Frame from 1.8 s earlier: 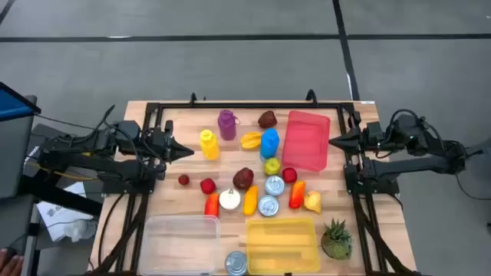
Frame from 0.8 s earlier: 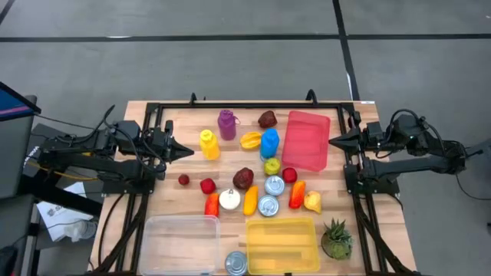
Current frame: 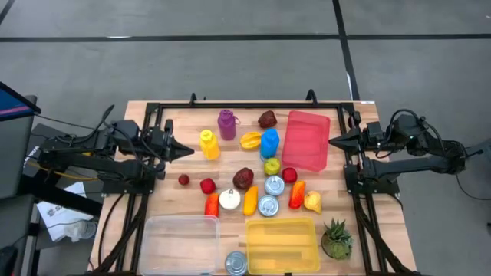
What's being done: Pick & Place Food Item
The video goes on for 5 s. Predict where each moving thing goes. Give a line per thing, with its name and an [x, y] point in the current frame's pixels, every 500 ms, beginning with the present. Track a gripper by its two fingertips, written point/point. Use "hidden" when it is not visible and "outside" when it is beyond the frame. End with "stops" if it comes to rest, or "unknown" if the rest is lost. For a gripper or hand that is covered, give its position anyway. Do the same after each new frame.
robot's left gripper: [195, 152]/[195, 152] [194, 146]/[194, 146] [194, 143]/[194, 143] [212, 155]/[212, 157] [212, 154]/[211, 166] [209, 166]/[208, 177] stops
robot's right gripper: [327, 142]/[327, 142] [327, 142]/[327, 142] [325, 139]/[325, 139] [302, 156]/[302, 156] [283, 175]/[284, 165] [273, 193]/[272, 181] [258, 193]/[254, 181] [249, 184]/[245, 172] [247, 184]/[242, 168] [246, 186]/[240, 171] [245, 186]/[241, 174]

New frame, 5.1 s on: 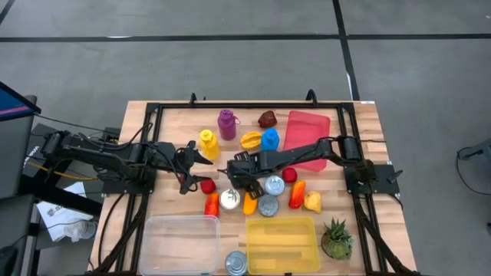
dark red-brown toy food: hidden hidden hidden [218, 182] [196, 168] [187, 169] [185, 170] [186, 168] [185, 169] [186, 175] [189, 174]
robot's left gripper: [213, 164]/[211, 179] [213, 164]/[211, 179] [216, 163]/[214, 178] [202, 161]/[200, 178] [192, 158]/[190, 175] [194, 162]/[191, 178] [194, 164]/[191, 181] [195, 160]/[190, 183] [193, 159]/[190, 182] [193, 159]/[190, 182] [200, 164]/[196, 187]
robot's right gripper: [245, 185]/[241, 176] [247, 188]/[244, 180] [235, 185]/[233, 176] [222, 186]/[220, 177] [200, 174]/[200, 163] [191, 171]/[191, 161] [192, 172]/[192, 162] [192, 171]/[192, 161] [192, 179]/[192, 169] stops

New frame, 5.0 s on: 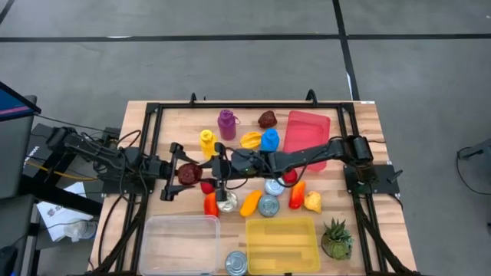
dark red-brown toy food: [189, 174] [189, 174] [188, 174] [188, 173] [189, 173] [190, 179] [192, 187] [194, 195] [188, 217] [184, 228] [184, 231]
robot's left gripper: [200, 164]/[196, 187] [201, 168]/[196, 191] [203, 164]/[200, 185] [203, 165]/[201, 182] [203, 165]/[201, 182] [203, 165]/[201, 183] [204, 170]/[201, 187] [207, 192]/[201, 208] [195, 215]/[188, 232] [188, 222]/[181, 238] [188, 226]/[181, 243]
robot's right gripper: [195, 179]/[195, 170] [195, 179]/[195, 170] [194, 178]/[194, 169] [194, 181]/[194, 167] [195, 193]/[194, 171] [225, 186]/[228, 163] [258, 187]/[262, 167] [263, 192]/[267, 172] stops

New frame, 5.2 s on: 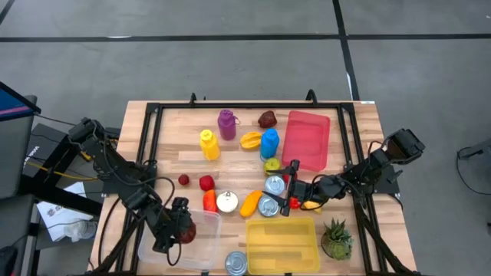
dark red-brown toy food: [185, 232] [198, 242] [200, 238] [201, 235] stops
red pomegranate: [289, 176] [289, 176] hidden hidden hidden hidden hidden hidden hidden hidden [247, 178]
robot's left gripper: [188, 226]/[181, 244] [191, 227]/[180, 248] [207, 197]/[205, 217] [217, 179]/[216, 197] [214, 170]/[213, 188] stops
robot's right gripper: [262, 191]/[266, 172] [262, 191]/[266, 172] [257, 192]/[260, 175] [261, 199]/[258, 182] [280, 186]/[283, 171] [287, 184]/[291, 169] [285, 182]/[289, 168] [285, 181]/[288, 172] [282, 184]/[284, 175] [252, 190]/[253, 180] [248, 185]/[249, 174]

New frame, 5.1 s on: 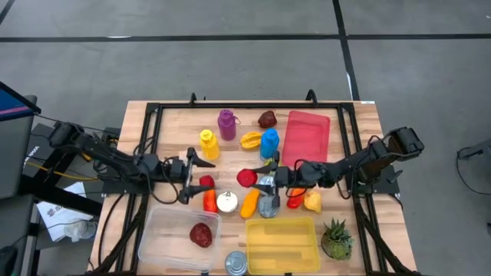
dark red-brown toy food: [201, 235] [201, 235] [201, 235] [201, 235] [201, 235] [201, 235] [201, 235] [199, 236] [196, 238] [193, 240] [187, 247]
red pomegranate: [247, 178] [245, 175] [239, 173] [237, 172] [236, 172] [234, 172] [220, 180] [209, 195] [198, 212] [188, 226] [180, 235]
robot's left gripper: [216, 167]/[213, 187] [234, 163]/[231, 183] [240, 163]/[238, 183] [240, 164]/[239, 182] [240, 165]/[239, 179] [239, 166]/[238, 179] [224, 174]/[222, 188] [209, 199]/[205, 212] [199, 219]/[194, 232] [190, 221]/[182, 234] [183, 230]/[175, 242]
robot's right gripper: [249, 184]/[249, 173] [247, 180]/[247, 169] [241, 179]/[240, 169] [239, 178]/[238, 168] [239, 178]/[238, 168] [242, 189]/[240, 166] [261, 194]/[261, 177] stops

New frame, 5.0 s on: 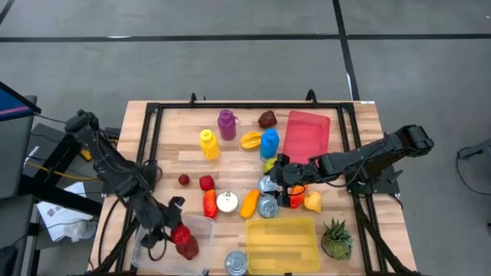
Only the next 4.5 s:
dark red-brown toy food: [187, 247] [191, 243] [194, 239] [196, 235] stops
red pomegranate: [180, 235] [177, 233] [170, 230] [165, 227] stops
red-orange mango: [297, 195] [297, 195] [297, 195] [297, 195] [297, 195] [296, 195] [289, 198] [279, 199] [267, 199] [256, 199]
robot's left gripper: [183, 230]/[175, 242] [187, 225]/[178, 241] [188, 225]/[179, 241] [212, 198]/[208, 216] [221, 182]/[218, 198] [222, 177]/[220, 194] stops
robot's right gripper: [263, 192]/[264, 175] [265, 193]/[266, 176] [270, 196]/[270, 179] [293, 197]/[292, 180] [302, 194]/[298, 177] [303, 198]/[296, 182] [300, 199]/[295, 185] [292, 198]/[290, 190] [292, 200]/[291, 192] [273, 199]/[272, 190]

